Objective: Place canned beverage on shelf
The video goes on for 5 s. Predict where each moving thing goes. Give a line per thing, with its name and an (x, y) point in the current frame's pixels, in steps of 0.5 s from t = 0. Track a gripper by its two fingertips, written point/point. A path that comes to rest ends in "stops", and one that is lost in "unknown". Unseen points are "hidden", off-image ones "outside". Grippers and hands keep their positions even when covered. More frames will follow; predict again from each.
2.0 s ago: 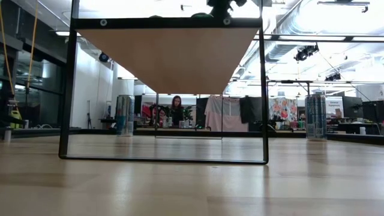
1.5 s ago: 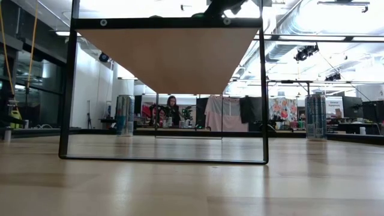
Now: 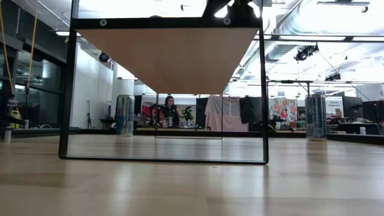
right gripper: (192, 43)/(224, 46) (192, 43)/(222, 46) (191, 43)/(221, 45) (191, 42)/(221, 45) (201, 38)/(225, 41) (217, 32)/(233, 34) (229, 28)/(239, 29) outside (201, 9)/(212, 11) (193, 22)/(208, 24) (190, 29)/(215, 31)

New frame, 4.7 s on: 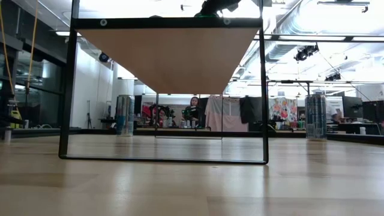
right gripper: (192, 25)/(211, 28) (189, 31)/(217, 34) (191, 35)/(221, 37) (191, 37)/(223, 39) (190, 40)/(222, 42) (188, 42)/(220, 44) (188, 42)/(220, 44) (186, 14)/(218, 31) (212, 4)/(220, 4) outside (233, 7)/(238, 19)

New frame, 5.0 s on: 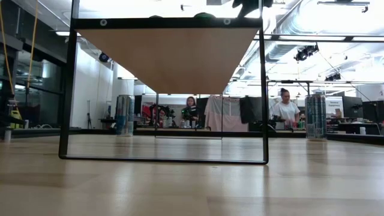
green beverage can: (204, 46) (204, 46) (204, 46) (203, 45) (198, 45) (192, 45) (188, 45) (186, 46) stops
left gripper: outside (77, 14)/(83, 17) (84, 25)/(96, 25) (109, 42)/(132, 39) (118, 53)/(142, 50) (122, 56)/(146, 53) (126, 59)/(149, 55) (126, 59)/(149, 55) (126, 59)/(149, 55) outside outside
right gripper: (233, 7)/(238, 19) (250, 25)/(257, 26) (238, 36)/(248, 39) (220, 53)/(231, 58) (212, 52)/(221, 57) (206, 51)/(214, 55) (201, 48)/(208, 53) (199, 44)/(207, 49) (198, 41)/(205, 46) outside outside

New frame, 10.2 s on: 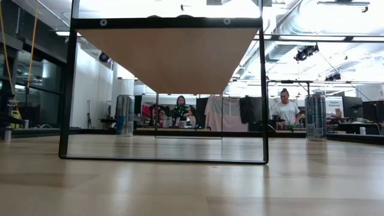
green beverage can: hidden hidden hidden hidden hidden hidden hidden (233, 0) (227, 4) (220, 19) (220, 36)
left gripper: outside outside outside outside (118, 6)/(123, 7) (132, 11)/(137, 12) (143, 14)/(148, 15) outside outside outside outside
right gripper: outside outside outside outside outside outside outside outside (210, 2)/(236, 13) (205, 15)/(231, 24) (203, 33)/(229, 40)

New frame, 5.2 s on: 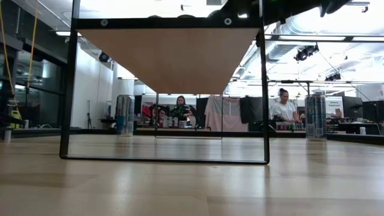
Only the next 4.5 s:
left gripper: outside outside outside outside outside outside (96, 35)/(136, 22) (98, 48)/(140, 35) (101, 64)/(145, 52) (104, 80)/(150, 69)
right gripper: (203, 40)/(229, 47) (203, 43)/(229, 50) (202, 43)/(229, 50) (197, 35)/(231, 51) (196, 22)/(236, 48) (213, 7)/(248, 39) (242, 26)/(265, 28) (243, 25)/(270, 37) (237, 18)/(271, 51) (232, 12)/(272, 65)

